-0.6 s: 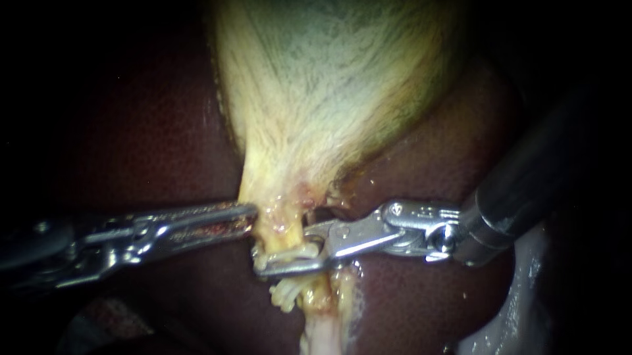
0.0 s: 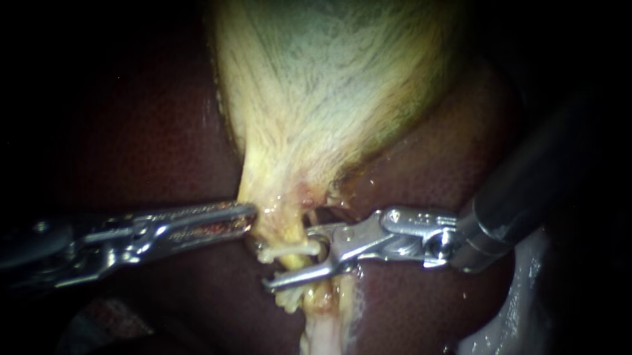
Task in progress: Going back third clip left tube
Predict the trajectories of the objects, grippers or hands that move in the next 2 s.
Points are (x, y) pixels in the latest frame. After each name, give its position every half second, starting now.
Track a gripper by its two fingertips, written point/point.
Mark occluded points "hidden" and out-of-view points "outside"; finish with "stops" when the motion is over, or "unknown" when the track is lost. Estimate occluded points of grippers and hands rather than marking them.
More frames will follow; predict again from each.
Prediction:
white surgical clip: (289, 250) (286, 250) (286, 252) (295, 249) (307, 248)
left gripper: (256, 209)/(252, 227) (254, 212)/(250, 229) (256, 209)/(251, 227) (268, 210)/(263, 229) (289, 212)/(284, 229)
right gripper: (267, 237)/(266, 285) (303, 216)/(301, 267) (346, 200)/(352, 258) (361, 188)/(364, 248) (363, 188)/(366, 248)

